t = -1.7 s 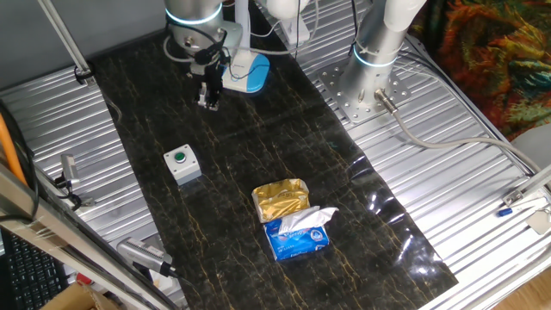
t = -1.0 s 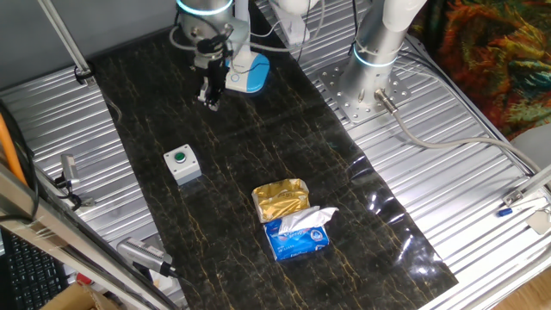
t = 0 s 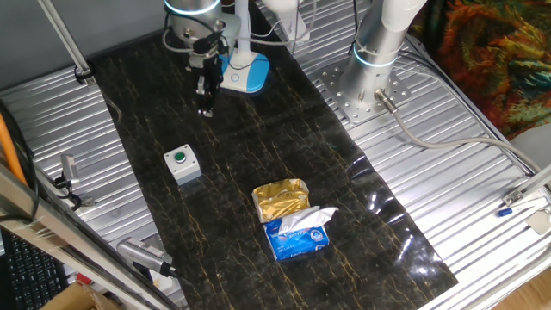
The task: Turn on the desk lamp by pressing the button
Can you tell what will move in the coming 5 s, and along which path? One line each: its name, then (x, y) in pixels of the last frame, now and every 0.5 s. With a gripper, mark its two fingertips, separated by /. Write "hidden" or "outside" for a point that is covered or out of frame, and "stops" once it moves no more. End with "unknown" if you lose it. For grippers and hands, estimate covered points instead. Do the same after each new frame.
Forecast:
black robot gripper: (205, 115)/(210, 115) (205, 101)/(210, 102) (206, 94)/(211, 95) (208, 89)/(213, 90) (212, 83)/(218, 84) (211, 89)/(217, 90) (213, 90)/(219, 91) (216, 83)/(221, 84) stops

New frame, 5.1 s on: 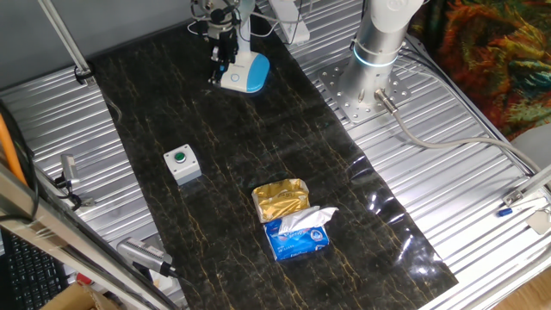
black robot gripper: (213, 84)/(218, 85) (214, 84)/(219, 84) (214, 84)/(220, 85) (215, 85)/(220, 86) (213, 87)/(218, 88) (208, 96)/(213, 96) (209, 102)/(214, 103) (212, 105)/(217, 106) (215, 106)/(220, 107) (216, 106)/(221, 107) (217, 102)/(223, 103)

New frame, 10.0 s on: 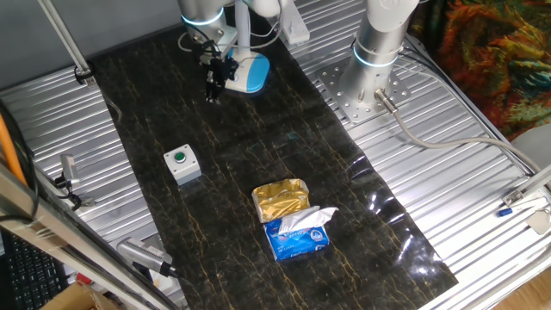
black robot gripper: (209, 101)/(214, 102) (210, 100)/(215, 101) (209, 98)/(215, 99) (210, 97)/(216, 98) (211, 96)/(216, 97) (211, 96)/(216, 96) (210, 97)/(215, 98) (207, 96)/(212, 97) (196, 92)/(201, 93) (187, 98)/(191, 99) (187, 108)/(191, 107)

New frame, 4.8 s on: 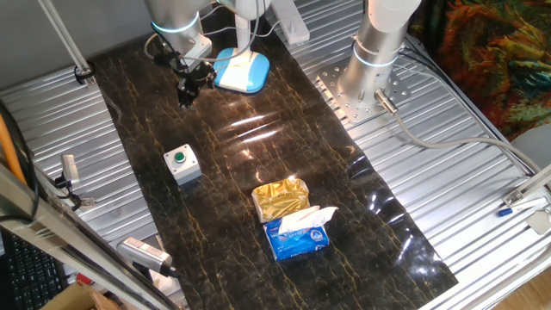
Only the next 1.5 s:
black robot gripper: (185, 108)/(189, 107) (190, 108)/(194, 107) (194, 109)/(199, 107) (199, 109)/(203, 108)

